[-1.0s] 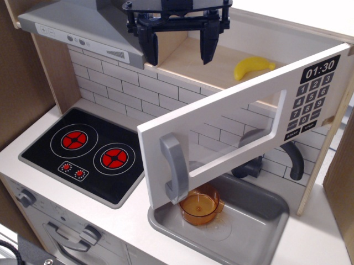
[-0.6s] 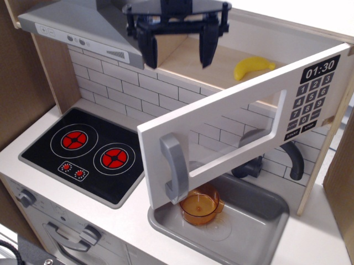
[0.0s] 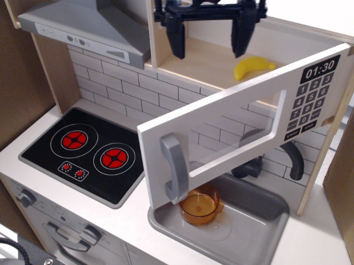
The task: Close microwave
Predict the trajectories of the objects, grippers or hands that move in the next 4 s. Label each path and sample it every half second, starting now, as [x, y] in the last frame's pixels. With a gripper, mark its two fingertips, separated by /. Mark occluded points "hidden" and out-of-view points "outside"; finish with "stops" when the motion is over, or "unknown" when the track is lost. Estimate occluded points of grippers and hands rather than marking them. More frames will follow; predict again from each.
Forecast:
white microwave door: [242, 125] [242, 125] [242, 125] [241, 123] [236, 112] [234, 91] [239, 67] [243, 62] [247, 57]
black robot gripper: [180, 58]/[238, 57] [222, 87]/[289, 86] [242, 132]/[310, 130] [250, 168]/[316, 165] [210, 170]/[267, 167] [181, 141]/[229, 144] [179, 103]/[222, 104] [187, 95]/[228, 96] [192, 84]/[233, 84]

